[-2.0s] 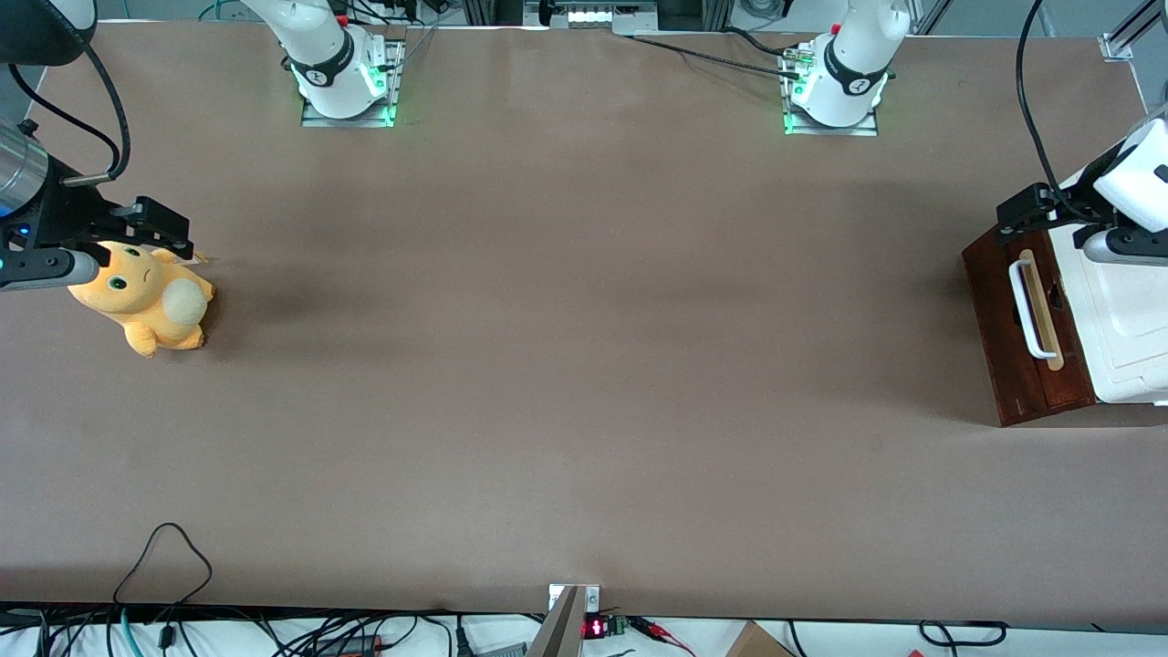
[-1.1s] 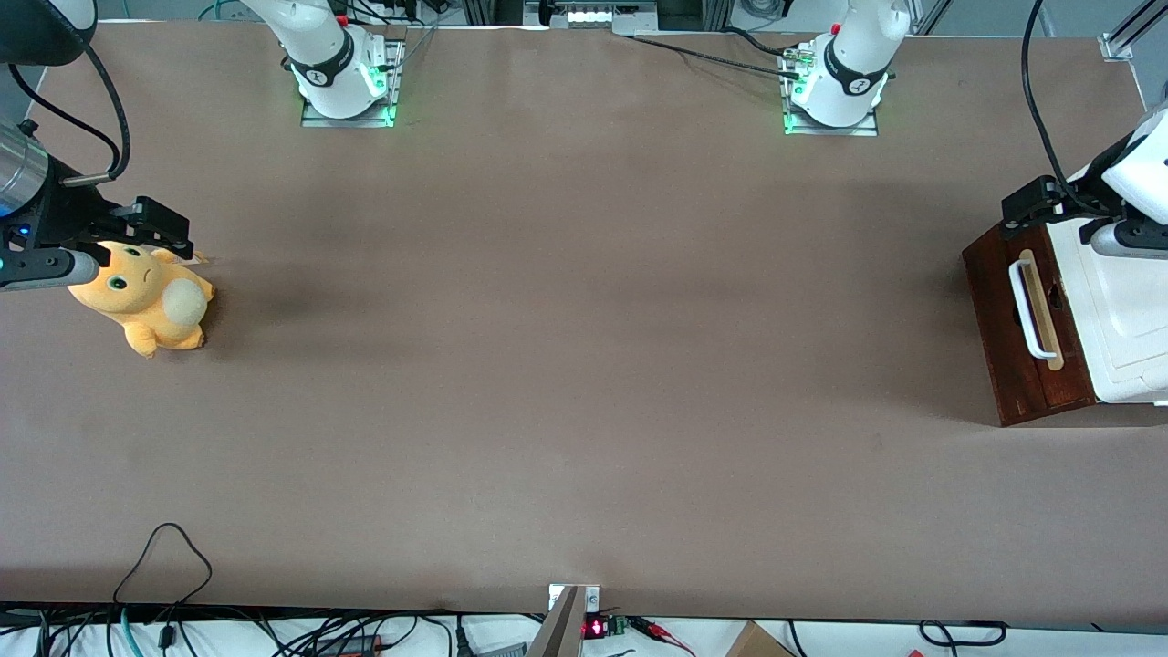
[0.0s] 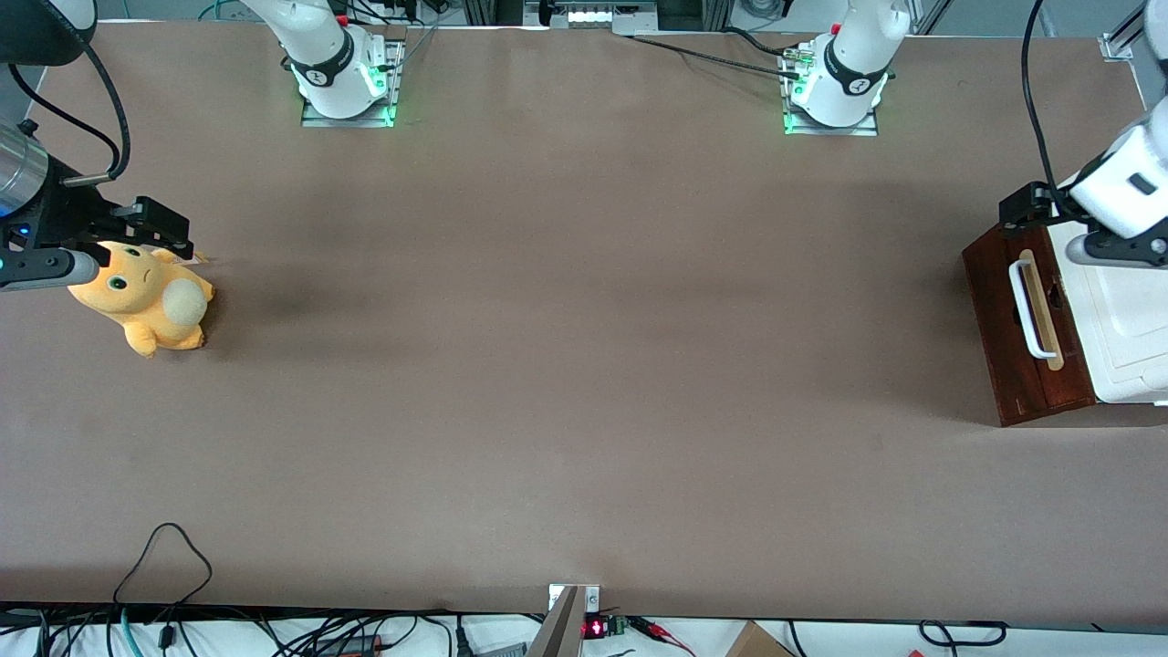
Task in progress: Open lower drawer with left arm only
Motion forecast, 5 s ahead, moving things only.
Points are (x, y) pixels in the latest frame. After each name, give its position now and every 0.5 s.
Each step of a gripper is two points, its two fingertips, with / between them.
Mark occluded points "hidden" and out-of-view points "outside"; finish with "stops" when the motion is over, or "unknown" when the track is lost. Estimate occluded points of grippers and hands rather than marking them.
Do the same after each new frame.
gripper: (1007, 231)/(1087, 235) (1007, 260)/(1093, 257) (992, 295)/(1061, 283) (995, 313)/(1046, 301) (988, 312)/(1032, 301) (988, 304)/(1028, 287) (992, 298)/(1030, 280) (1011, 297)/(1043, 281) (1027, 301)/(1050, 288) (1030, 304)/(1049, 293) (1031, 311)/(1048, 302)

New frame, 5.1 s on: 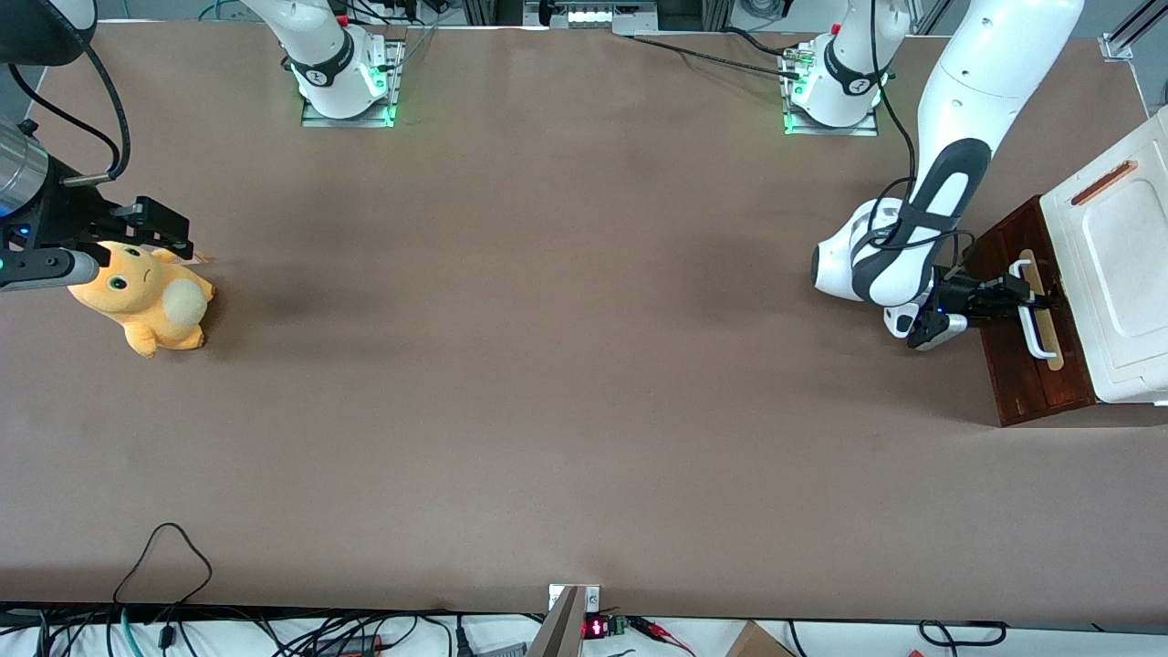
dark wooden lower drawer with white handle: (1090, 307) (1090, 307) (1090, 307) (1090, 307) (1083, 307) (1061, 309) (1032, 310) (1013, 312) stops
gripper: (1034, 312)/(1052, 303) (1037, 312)/(1051, 304) (1038, 311)/(1048, 306) (1040, 311)/(1047, 307) (1035, 313)/(1042, 309) (1005, 316)/(1012, 313) (977, 318)/(984, 315) (955, 320)/(962, 317) (935, 327)/(957, 317) (902, 322)/(951, 306) (885, 304)/(951, 296)

